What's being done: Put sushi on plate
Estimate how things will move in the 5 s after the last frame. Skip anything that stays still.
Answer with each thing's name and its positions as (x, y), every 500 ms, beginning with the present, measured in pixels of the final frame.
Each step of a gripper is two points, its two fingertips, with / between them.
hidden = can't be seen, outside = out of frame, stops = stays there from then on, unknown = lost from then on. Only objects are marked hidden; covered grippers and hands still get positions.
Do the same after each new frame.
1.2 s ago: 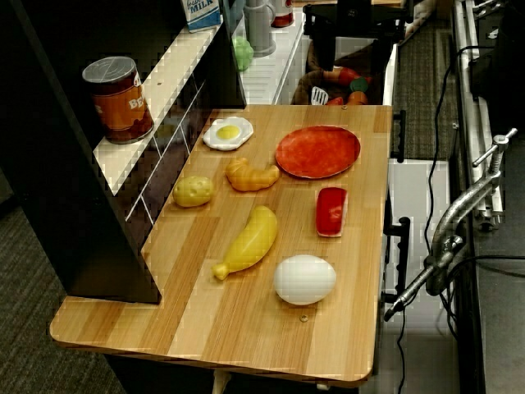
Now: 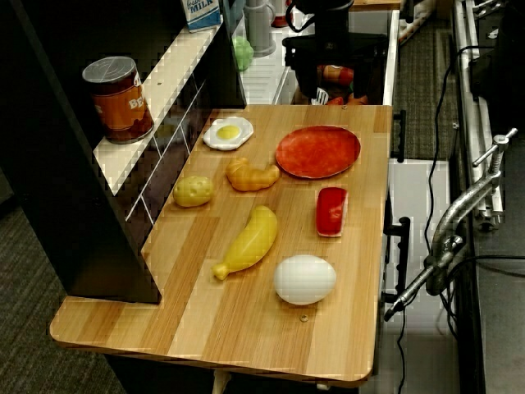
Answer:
red toy sushi: (331, 212) (331, 212) (331, 212) (331, 212) (331, 212) (331, 212) (331, 212) (331, 212) (334, 212) (339, 212) (342, 202)
black robot gripper: (310, 97)/(360, 98) (295, 115)/(344, 116) (290, 128)/(340, 129) (290, 141)/(342, 142) (301, 161)/(353, 163) (304, 178)/(356, 180) (305, 188)/(356, 191) (305, 198)/(356, 203) (308, 210)/(359, 215) (315, 223)/(365, 228) (322, 216)/(364, 220)

